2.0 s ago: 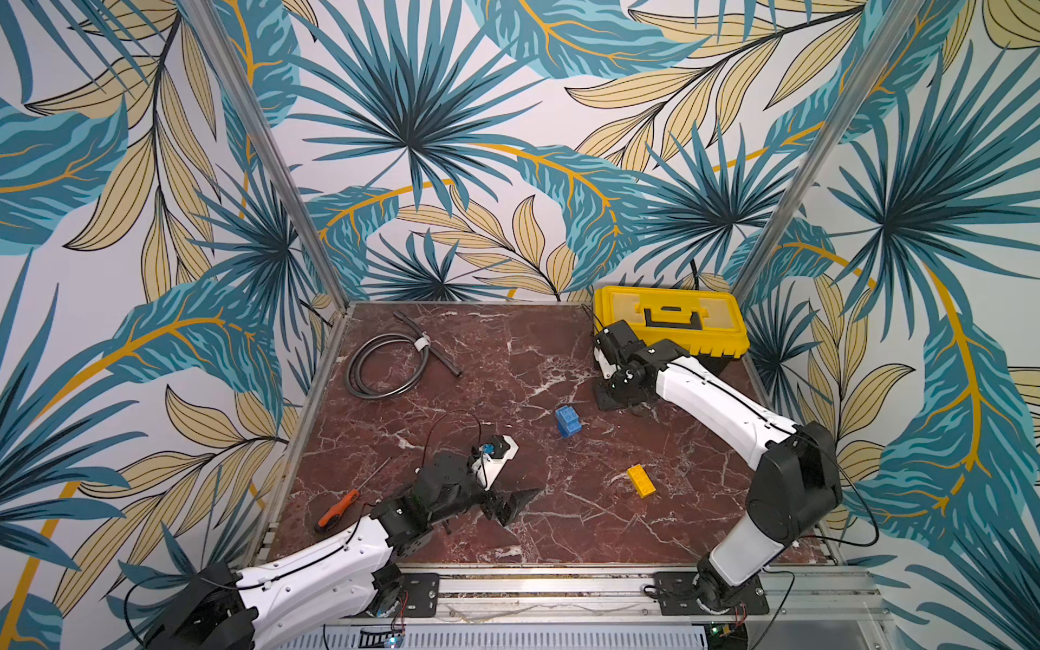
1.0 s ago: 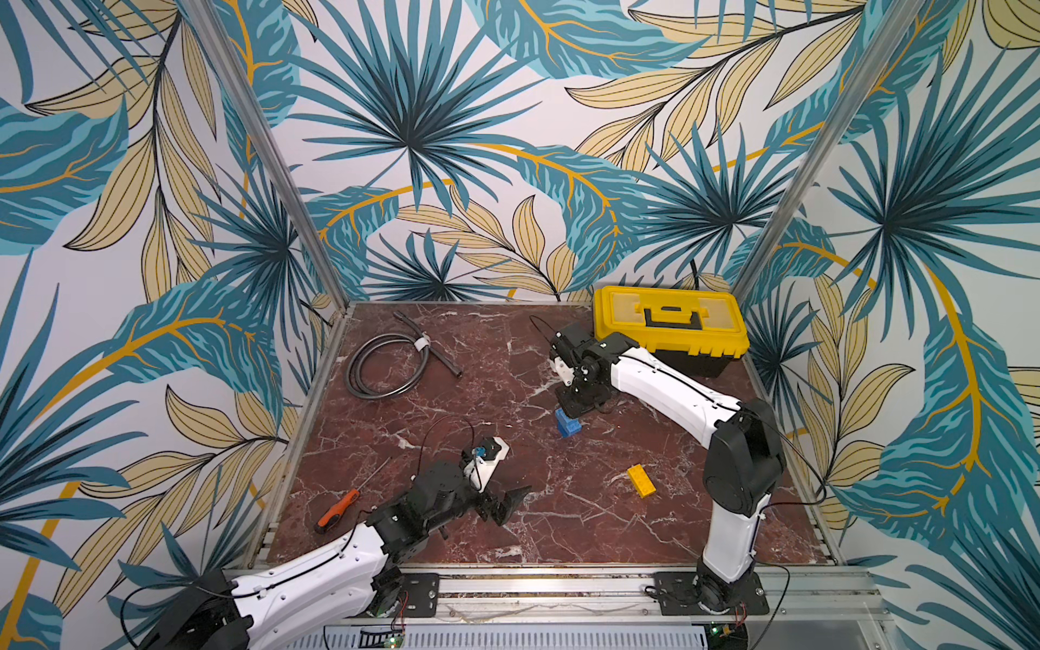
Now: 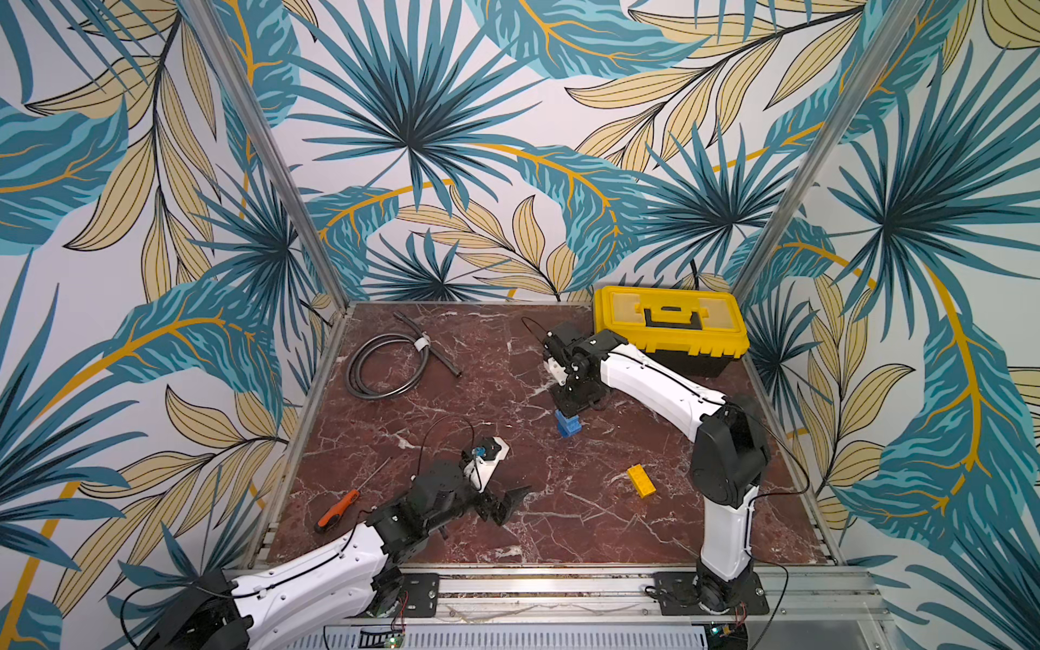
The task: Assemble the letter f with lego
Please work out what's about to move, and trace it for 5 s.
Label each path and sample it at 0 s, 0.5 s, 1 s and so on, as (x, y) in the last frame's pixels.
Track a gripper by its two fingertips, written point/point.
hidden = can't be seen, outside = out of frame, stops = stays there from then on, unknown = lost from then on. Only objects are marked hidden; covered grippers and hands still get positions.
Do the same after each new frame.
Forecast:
left gripper: (533, 489)/(502, 523) (533, 489)/(502, 523) (533, 489)/(502, 523) (533, 489)/(502, 523) (533, 489)/(502, 523) (533, 489)/(502, 524) (533, 490)/(502, 525) (533, 491)/(502, 525) (534, 492)/(503, 526) (537, 495)/(504, 529) (552, 505)/(515, 531)
right gripper: (562, 414)/(579, 408) (561, 417)/(579, 409) (561, 419)/(579, 410) (561, 419)/(579, 411) (561, 421)/(579, 413) (561, 421)/(579, 413) (561, 421)/(579, 413) (560, 421)/(579, 413) (569, 426)/(592, 418) (595, 439)/(621, 431) (621, 470)/(648, 461)

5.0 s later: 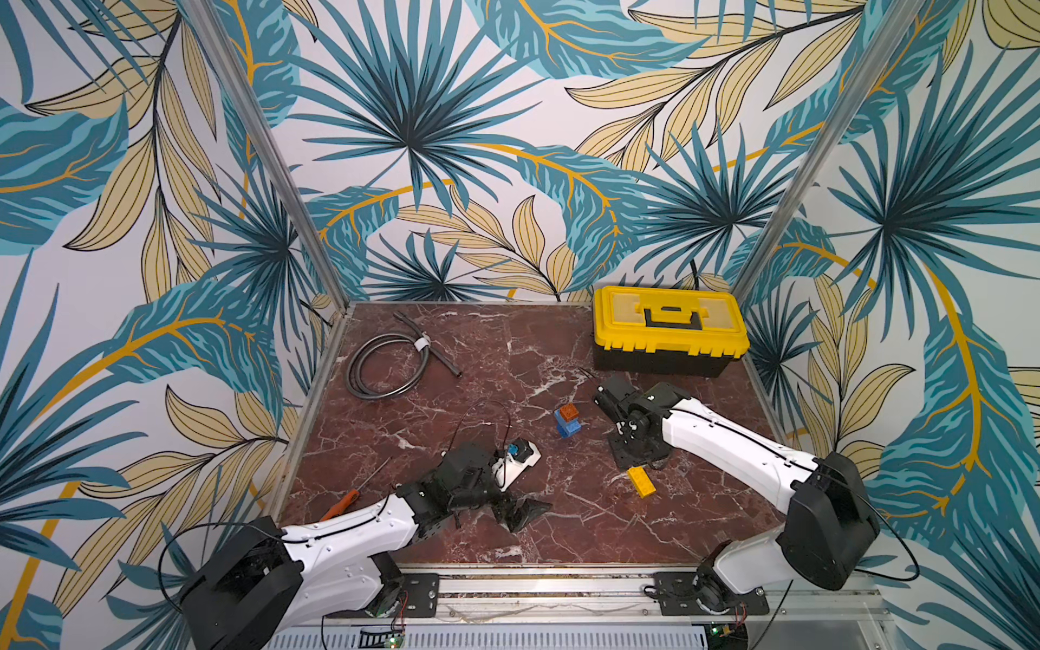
yellow lego brick: (642, 479) (642, 479) (642, 479) (640, 479) (639, 479) (636, 476) (625, 454) (614, 424) (598, 413) (586, 407) (579, 409)
right gripper: (621, 470)/(648, 461) (626, 481)/(655, 474) (627, 478)/(653, 473) (627, 477)/(651, 473) (627, 476)/(649, 473) (624, 472)/(646, 469) (614, 450)/(635, 445) (603, 422)/(624, 416) (586, 410)/(607, 404) (574, 405)/(594, 397) (567, 408)/(587, 400)

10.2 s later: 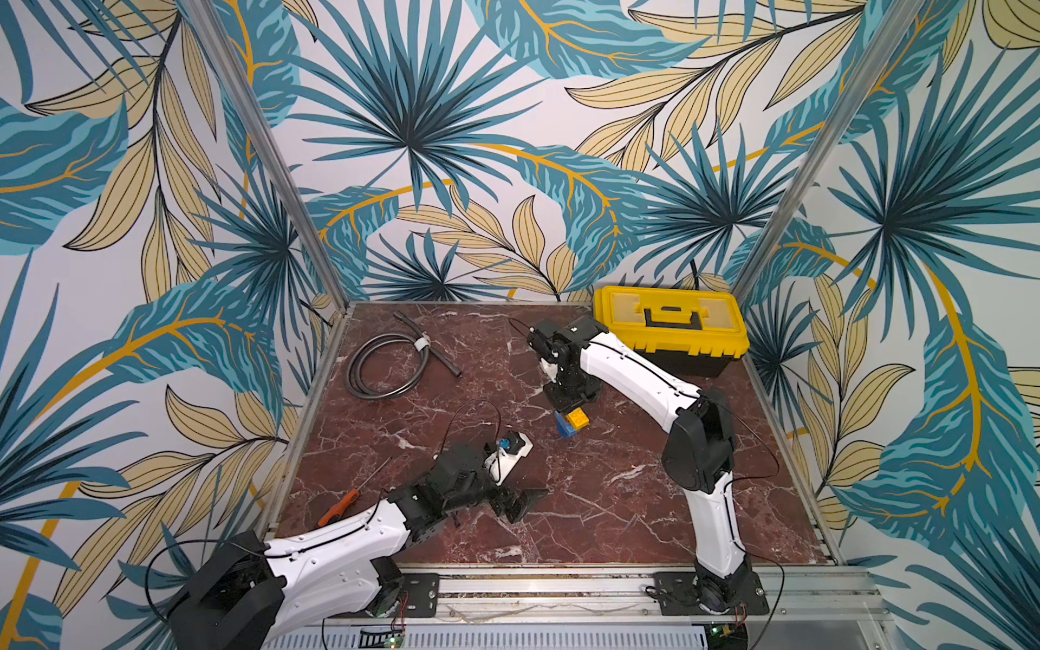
blue lego stack: (567, 421) (567, 421) (567, 421) (567, 421) (567, 421) (567, 421) (565, 424) (560, 427) (554, 427) stops

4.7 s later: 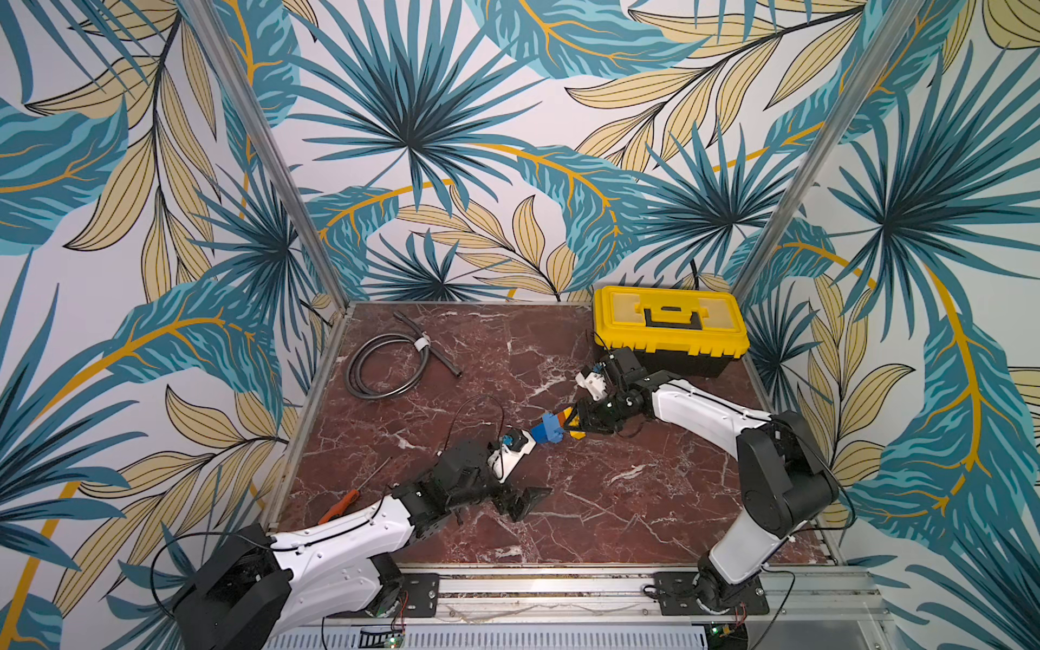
left gripper: (551, 487)/(518, 520) (552, 486)/(520, 518) (552, 486)/(520, 518) (552, 486)/(520, 518) (552, 486)/(520, 518) (552, 484)/(520, 518) (544, 467)/(520, 501) (523, 422)/(508, 461) (464, 384)/(464, 415) (429, 386)/(435, 414) (425, 391)/(431, 419)
right gripper: (565, 426)/(575, 418) (564, 430)/(574, 422) (567, 435)/(577, 426) (573, 440)/(581, 433) (570, 451)/(579, 444) (563, 438)/(571, 431) (558, 424)/(568, 419) (582, 401)/(593, 410) (610, 372)/(615, 398) (628, 359)/(630, 390) (643, 366)/(644, 396)

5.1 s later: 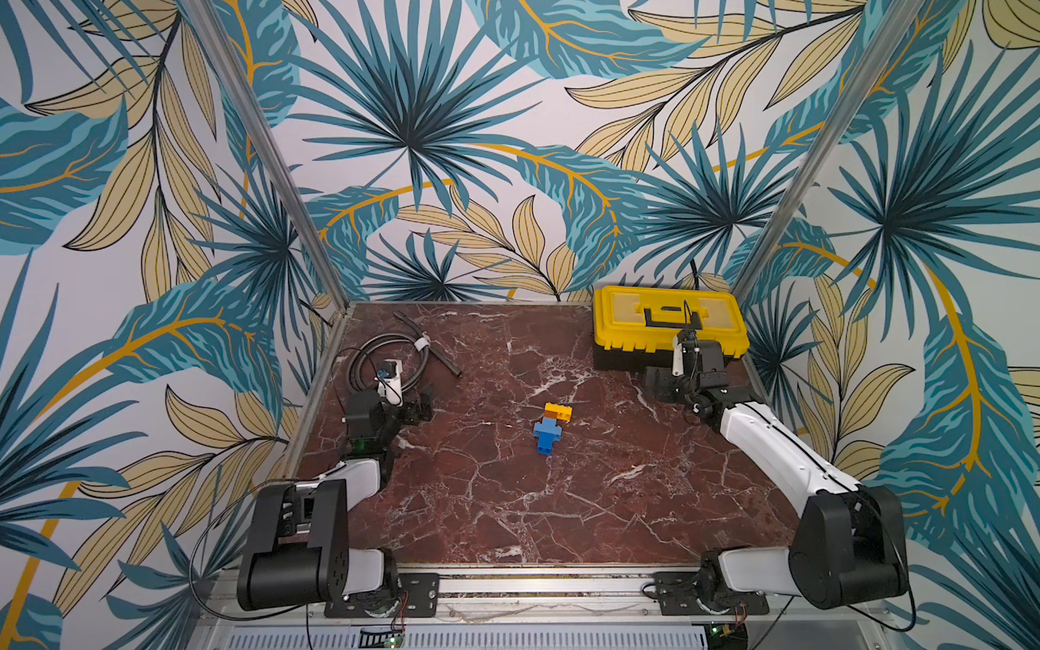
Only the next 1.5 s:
right gripper: (647, 369)/(648, 398) (656, 388)/(658, 413) (650, 401)/(653, 422) (650, 398)/(653, 422)

